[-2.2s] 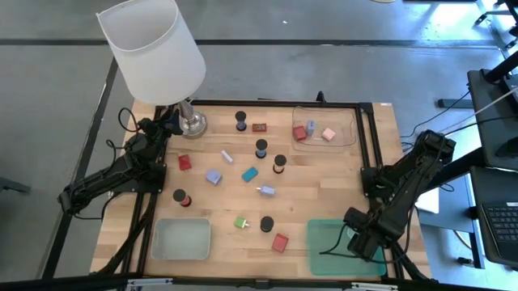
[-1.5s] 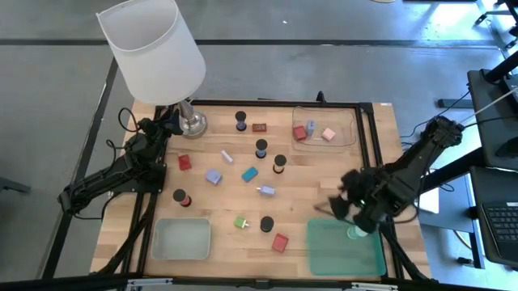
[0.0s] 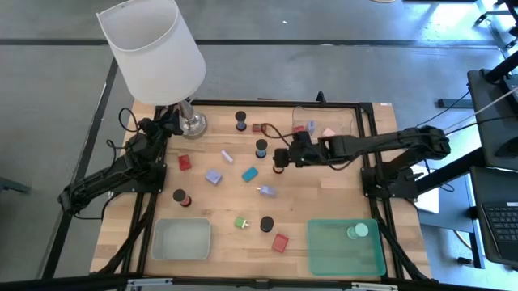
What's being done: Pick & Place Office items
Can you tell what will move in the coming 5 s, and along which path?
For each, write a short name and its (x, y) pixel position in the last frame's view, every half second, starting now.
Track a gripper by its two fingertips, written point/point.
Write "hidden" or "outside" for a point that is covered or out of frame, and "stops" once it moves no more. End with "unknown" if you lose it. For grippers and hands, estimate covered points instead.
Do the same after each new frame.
black spool with orange thread: (279, 164) (279, 164) (279, 164) (279, 164) (279, 164) (279, 164) (279, 167) (289, 171) (307, 192) hidden (350, 249)
robot's right gripper: (274, 157)/(290, 156) (271, 148)/(290, 146) (269, 156)/(289, 154) (270, 159)/(289, 158) (272, 158)/(291, 159) (272, 162)/(290, 162) (275, 165)/(284, 165) (285, 168)/(295, 170) (306, 196)/(317, 198) (325, 219)/(337, 225) (346, 242)/(357, 249)

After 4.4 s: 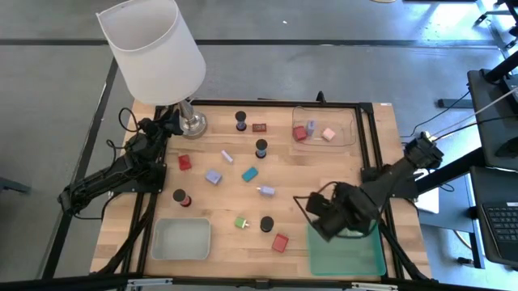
black spool with orange thread: hidden (346, 247) (366, 260) hidden hidden hidden hidden hidden hidden hidden (357, 250)
robot's right gripper: (324, 213)/(336, 218) (341, 238)/(352, 246) (360, 252)/(372, 258) (361, 248)/(372, 252) (358, 252)/(370, 250) (359, 251)/(370, 248) (355, 252)/(366, 247) (353, 252)/(367, 246) (357, 250)/(375, 244) (351, 248)/(371, 243) (316, 224)/(336, 224)

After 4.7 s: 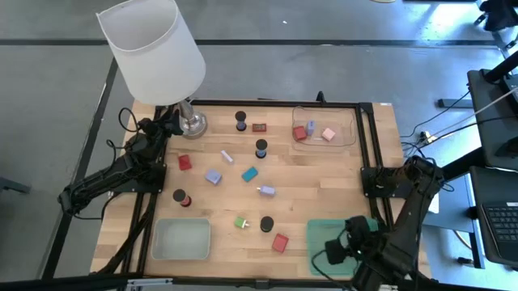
robot's right gripper: (334, 243)/(353, 239) (305, 209)/(325, 210) (271, 166)/(289, 170) (264, 149)/(281, 152) (259, 145)/(276, 144) (255, 147)/(271, 144) (254, 145)/(270, 141) (256, 143)/(267, 142) (256, 145)/(266, 145) (256, 146)/(266, 147) (259, 151)/(270, 153)

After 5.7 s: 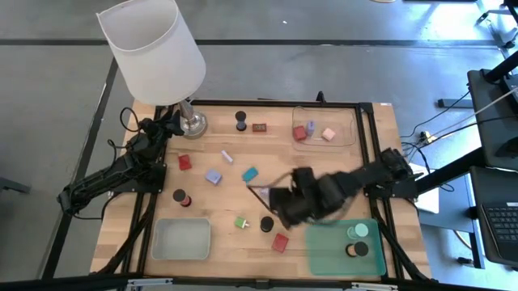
black spool with blue thread: hidden (323, 245) hidden hidden hidden hidden hidden (340, 234) stops
robot's right gripper: (284, 196)/(296, 195) (320, 233)/(332, 236) (333, 233)/(345, 237) (336, 226)/(347, 231) (336, 226)/(348, 231) (336, 225)/(352, 232) (316, 227)/(336, 232) (273, 224)/(292, 223) (260, 225)/(277, 217) stops

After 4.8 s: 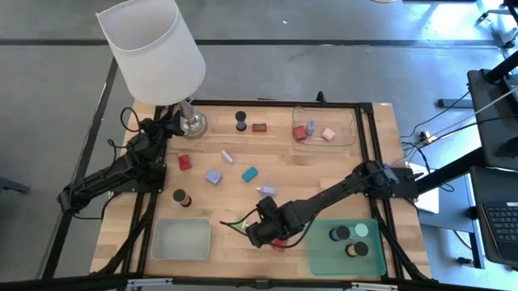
robot's right gripper: (257, 227)/(273, 217) (261, 223)/(271, 219) (267, 225)/(278, 221) (282, 218)/(292, 216) (312, 227)/(323, 227) (319, 234)/(331, 235) (318, 232)/(329, 235) (315, 228)/(327, 231) (312, 229)/(324, 232) (311, 230)/(326, 233) (313, 228)/(334, 232)

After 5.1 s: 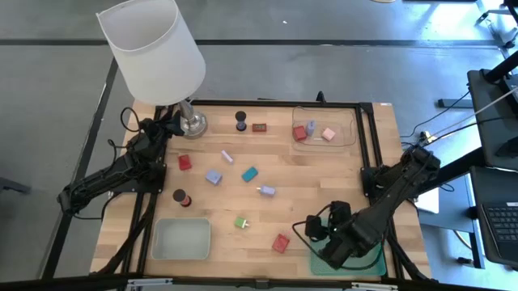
robot's right gripper: (314, 227)/(335, 231) (306, 210)/(325, 216) (290, 184)/(308, 192) (270, 179)/(289, 176) (259, 186)/(271, 172) (262, 192)/(269, 175) (263, 195)/(271, 179) (264, 196)/(271, 180) (266, 193)/(270, 183) (268, 190)/(271, 186) (276, 176)/(280, 172)

